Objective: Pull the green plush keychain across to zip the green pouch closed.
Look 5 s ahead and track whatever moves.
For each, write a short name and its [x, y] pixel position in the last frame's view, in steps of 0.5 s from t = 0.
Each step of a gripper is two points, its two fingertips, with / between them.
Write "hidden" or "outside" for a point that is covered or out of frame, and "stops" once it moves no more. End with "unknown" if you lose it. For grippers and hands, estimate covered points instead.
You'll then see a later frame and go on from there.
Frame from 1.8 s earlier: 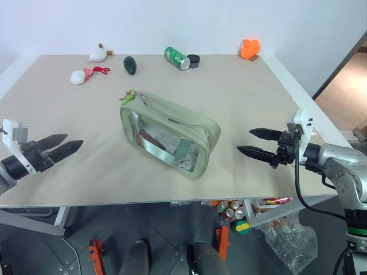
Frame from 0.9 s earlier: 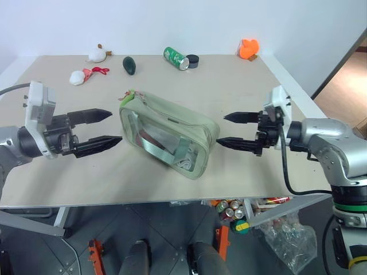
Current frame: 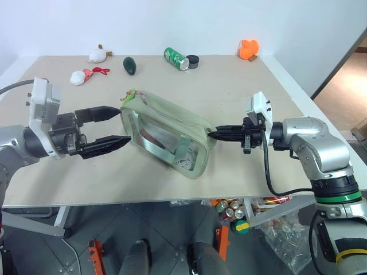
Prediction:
green pouch with clear window: [169, 133] [168, 128] [167, 119] [171, 121] [173, 122] stops
green plush keychain: [129, 99] [127, 98] [119, 100] [126, 98] [129, 97] stops
left gripper: [122, 112]/[131, 137] [116, 112]/[127, 137] [112, 112]/[123, 136] [115, 110]/[127, 135] [118, 111]/[130, 134] [121, 111]/[132, 135] [122, 111]/[133, 134] [122, 111]/[133, 132] [122, 110]/[134, 130] stops
right gripper: [211, 131]/[208, 135] [212, 116]/[209, 120] [204, 101]/[205, 105] [203, 94]/[209, 113] [220, 71]/[219, 98] [231, 83]/[226, 109] [221, 109]/[219, 129] [216, 114]/[214, 122] [213, 112]/[211, 118] [216, 112]/[212, 125] [216, 117]/[211, 127]

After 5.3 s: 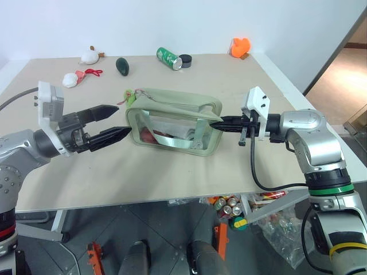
green pouch with clear window: [174, 122] [181, 119] [180, 120] [179, 121] [178, 121] stops
green plush keychain: [130, 97] [134, 103] [133, 103] [132, 103] [131, 103] [143, 103] [158, 103] [163, 103] [163, 103] [163, 104] [164, 107]
left gripper: [119, 108]/[132, 128] [107, 107]/[120, 123] [108, 105]/[119, 115] [119, 105]/[126, 112] [130, 105]/[132, 108] [140, 105]/[143, 108] [151, 104]/[155, 107] [141, 82]/[154, 90] [123, 89]/[138, 97] [125, 107]/[138, 117] [133, 114]/[142, 121]
right gripper: [213, 121]/[209, 125] [222, 112]/[218, 117] [221, 114]/[217, 119] [220, 115]/[215, 120] [219, 117]/[214, 121] stops

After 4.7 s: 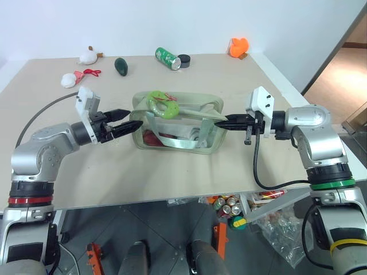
green plush keychain: [163, 105] [164, 108] [165, 111] [167, 113] [169, 114] [172, 126] [173, 129] [173, 129] [173, 129] [168, 131] [161, 132]
left gripper: [131, 112]/[143, 122] [134, 115]/[141, 121] [136, 118]/[139, 120] [139, 120]/[141, 122] [141, 121]/[143, 122] stops
right gripper: [218, 119]/[214, 124] [219, 120]/[215, 125] [219, 121]/[214, 125] [242, 87]/[233, 106] [193, 93]/[189, 121] [185, 95]/[182, 125] [189, 108]/[187, 136] [191, 119]/[187, 145] [187, 117]/[184, 141] [179, 119]/[176, 137] [172, 122]/[169, 132]

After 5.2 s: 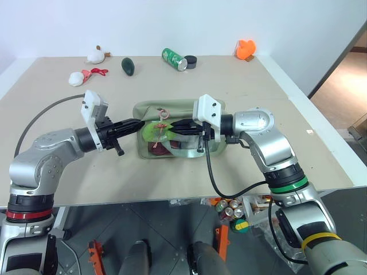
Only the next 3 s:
green plush keychain: [159, 131] [191, 114] [226, 99] [233, 121] [232, 146] [235, 144] [232, 144]
left gripper: [143, 121]/[145, 123] [144, 121]/[147, 123] [146, 121]/[148, 123] [147, 123]/[149, 125] [148, 125]/[151, 127] [141, 125]/[153, 133] [111, 115]/[123, 123]
right gripper: [170, 124]/[168, 129] [202, 103]/[200, 109] [235, 84]/[233, 89] [239, 114]/[238, 117] [236, 145]/[236, 149] [241, 135]/[236, 150] [268, 123]/[260, 136]

